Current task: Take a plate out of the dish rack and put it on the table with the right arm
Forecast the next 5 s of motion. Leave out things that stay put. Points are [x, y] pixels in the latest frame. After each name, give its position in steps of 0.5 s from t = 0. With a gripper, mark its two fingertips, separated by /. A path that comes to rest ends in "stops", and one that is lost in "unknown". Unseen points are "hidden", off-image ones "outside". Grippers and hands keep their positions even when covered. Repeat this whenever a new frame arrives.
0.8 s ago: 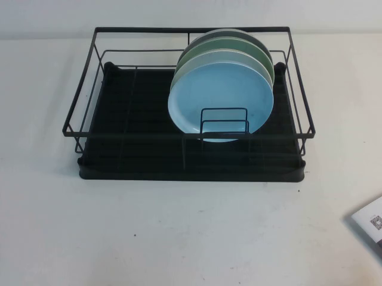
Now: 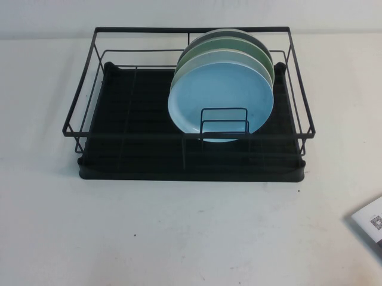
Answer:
light blue plate: [221, 102] [221, 102] [221, 102] [221, 102] [221, 102] [221, 102] [220, 102] [219, 101] [220, 86] [223, 48] [223, 59]
robot's right gripper: outside outside outside outside [309, 61]/[310, 61] [243, 68]/[249, 54] [237, 76]/[242, 62] [238, 76]/[244, 62] [240, 73]/[242, 66] [242, 9]/[243, 4] [291, 21]/[295, 18]

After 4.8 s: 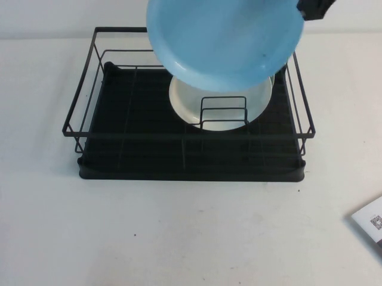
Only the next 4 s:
light blue plate: [225, 26] [220, 110] [216, 194] [219, 216] [217, 223] stops
robot's right gripper: outside [310, 141]/[313, 141] [260, 197]/[263, 198] [262, 206]/[266, 207] [259, 183]/[276, 188] [312, 171]/[312, 170] [363, 209]/[363, 209] outside outside

